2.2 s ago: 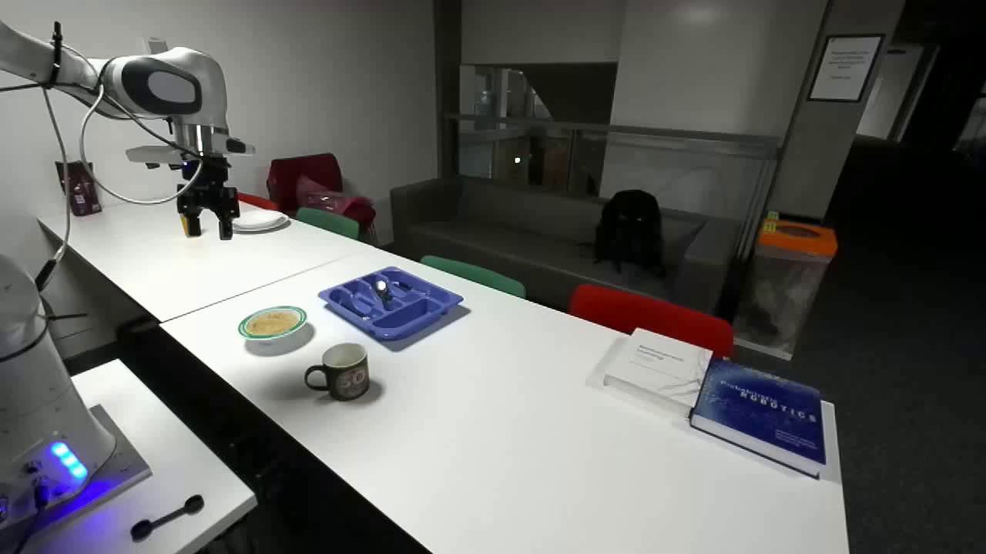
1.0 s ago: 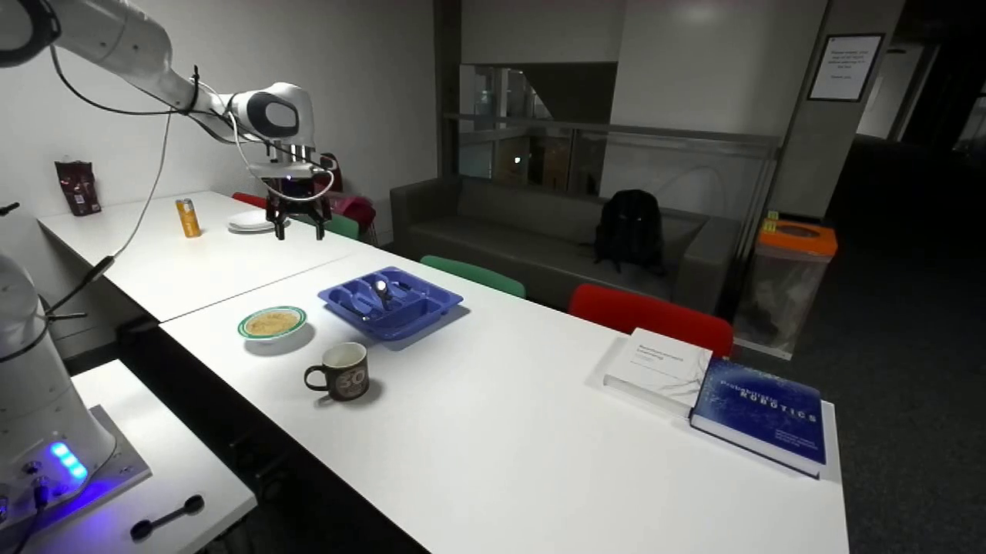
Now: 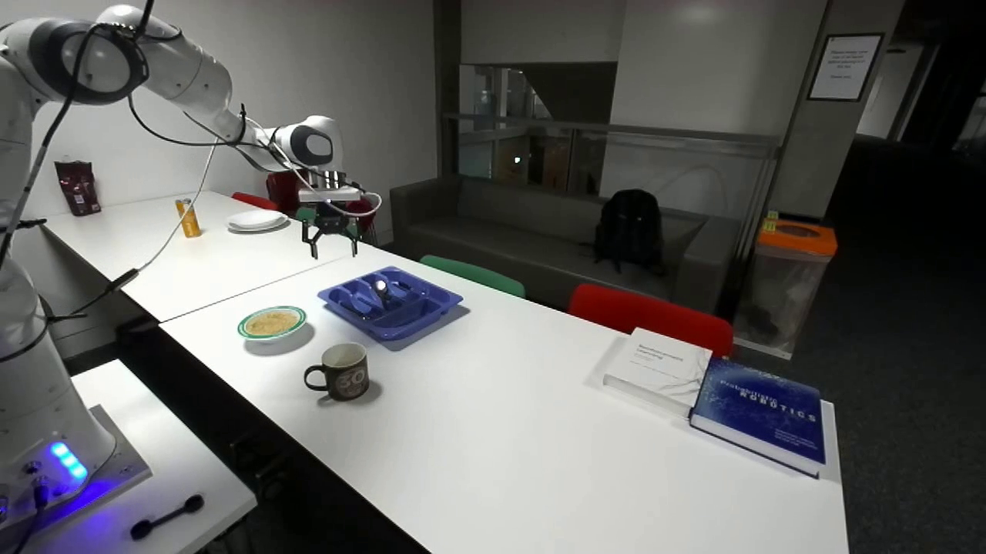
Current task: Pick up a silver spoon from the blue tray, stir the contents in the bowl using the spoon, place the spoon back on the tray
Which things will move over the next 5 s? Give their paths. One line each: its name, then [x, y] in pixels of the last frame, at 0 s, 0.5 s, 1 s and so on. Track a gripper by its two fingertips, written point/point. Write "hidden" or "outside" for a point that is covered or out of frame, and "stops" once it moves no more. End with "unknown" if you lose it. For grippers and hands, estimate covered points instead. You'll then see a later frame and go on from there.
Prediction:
gripper: [353, 257]/[319, 260] [363, 252]/[329, 256] [375, 274]/[342, 277] [385, 288]/[355, 291] [382, 282]/[354, 286] [391, 276]/[365, 286] [392, 279]/[368, 293] [395, 281]/[371, 295] [386, 287]/[360, 299] [393, 286]/[366, 298] [395, 287]/[368, 297]

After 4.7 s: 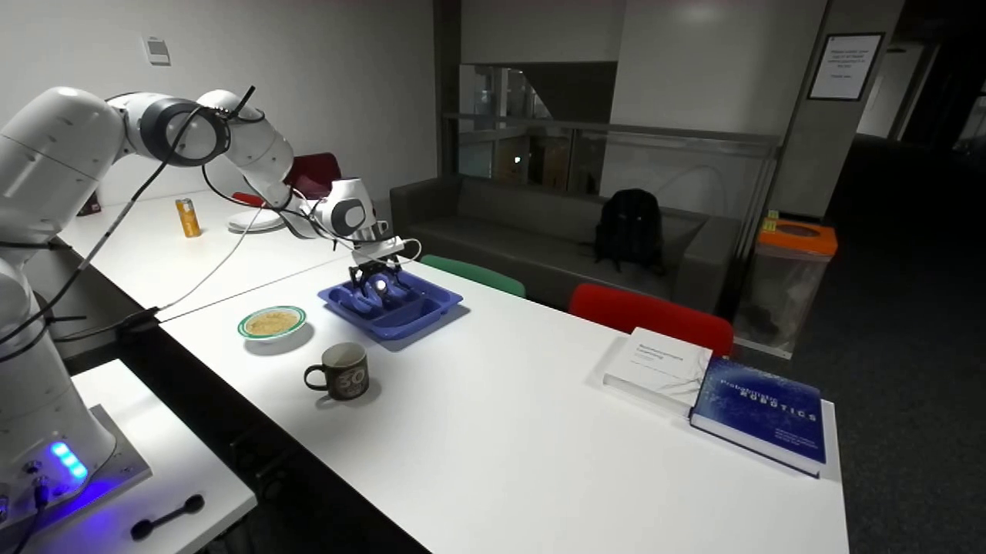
silver spoon: [384, 292] [384, 292] [384, 292] [384, 292] [387, 294] [387, 295] [384, 287] [376, 271] [340, 271] [316, 285] [297, 305]
gripper: [396, 286]/[369, 297] [395, 289]/[368, 299] [397, 297]/[369, 305] [396, 299]/[375, 305] [390, 301]/[384, 302] [389, 301]/[385, 302] [387, 290]/[383, 291] [379, 267]/[375, 269] [347, 278]/[342, 279] [325, 292]/[320, 293] [308, 309]/[303, 311]

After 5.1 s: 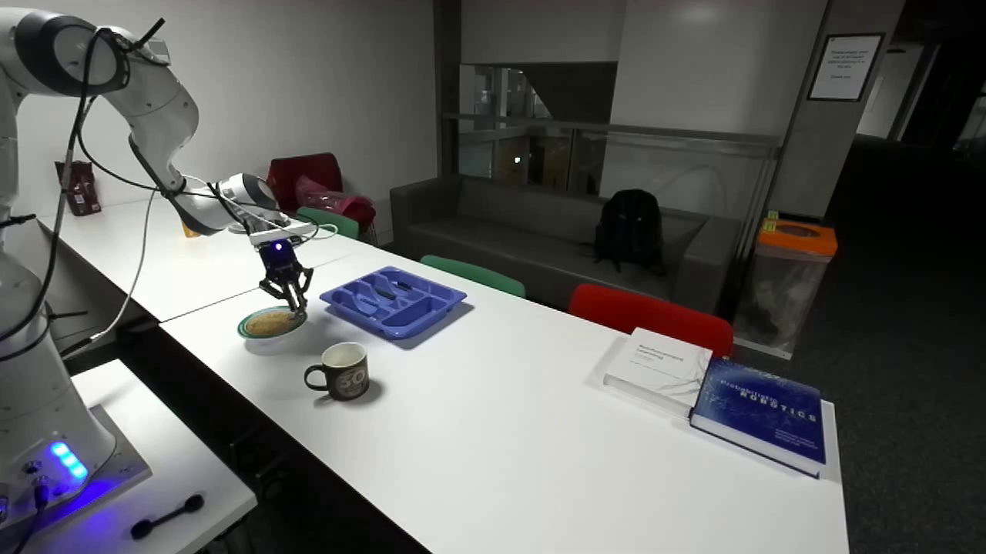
gripper: [305, 310]/[300, 312] [290, 310]/[285, 312] stops

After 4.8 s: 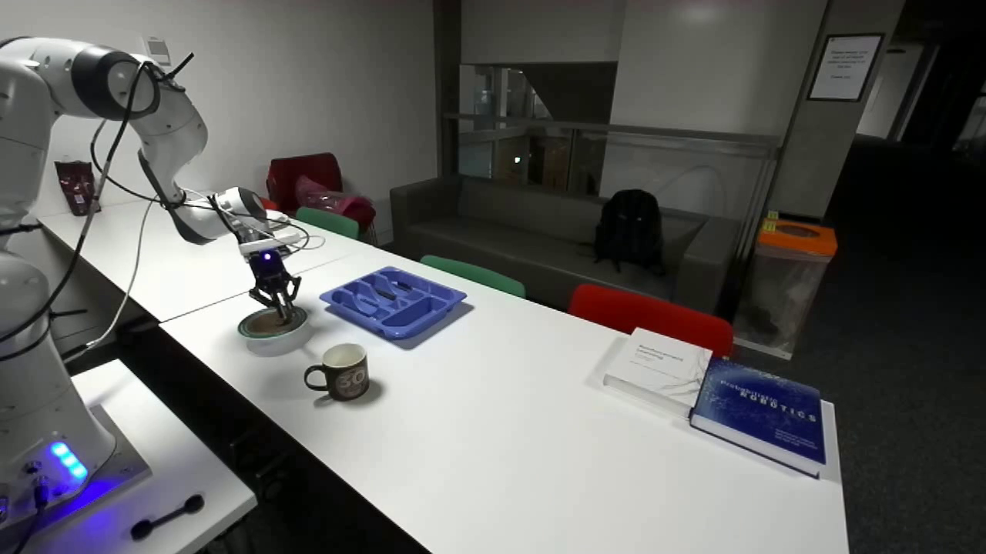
silver spoon: [285, 315] [274, 315] [267, 317] [262, 319] [262, 319] [265, 318] [265, 316] stops
gripper: [293, 317]/[288, 318] [283, 318]/[277, 319] [276, 321]/[271, 322] [269, 324]/[264, 325] [270, 323]/[265, 324] [275, 321]/[269, 322] [273, 317]/[268, 319] stops

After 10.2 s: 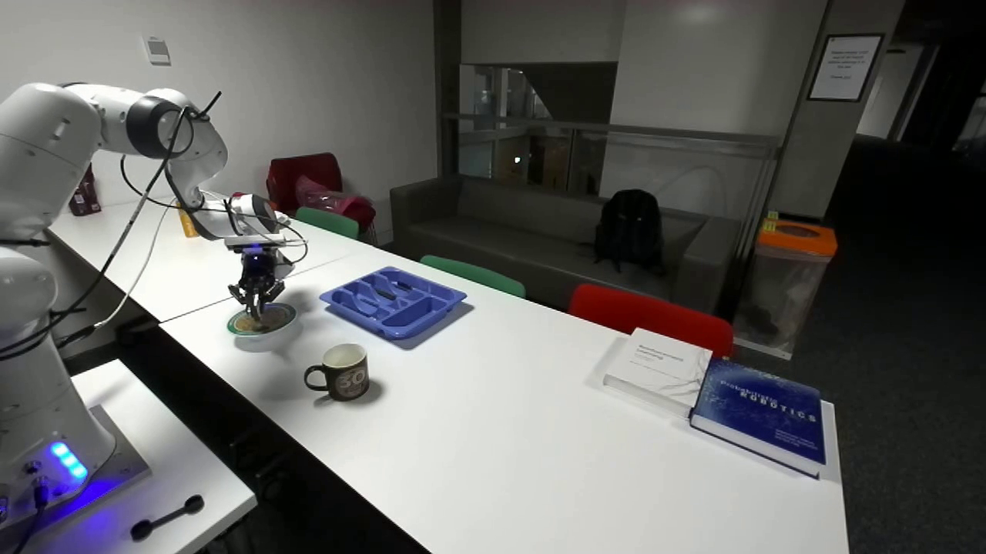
silver spoon: [256, 317] [261, 315] [263, 314] [261, 312] [258, 310] [254, 306] [251, 302] [248, 298] [254, 283] [259, 268] [263, 255]
gripper: [260, 315]/[254, 316] [264, 317]/[258, 318] [267, 315]/[262, 315] [265, 312]/[259, 313] [263, 309]/[257, 309] [260, 303]/[254, 304] [256, 300]/[250, 301] [250, 295]/[245, 296] [245, 289]/[239, 291] [245, 282]/[240, 284] [273, 250]/[268, 251]

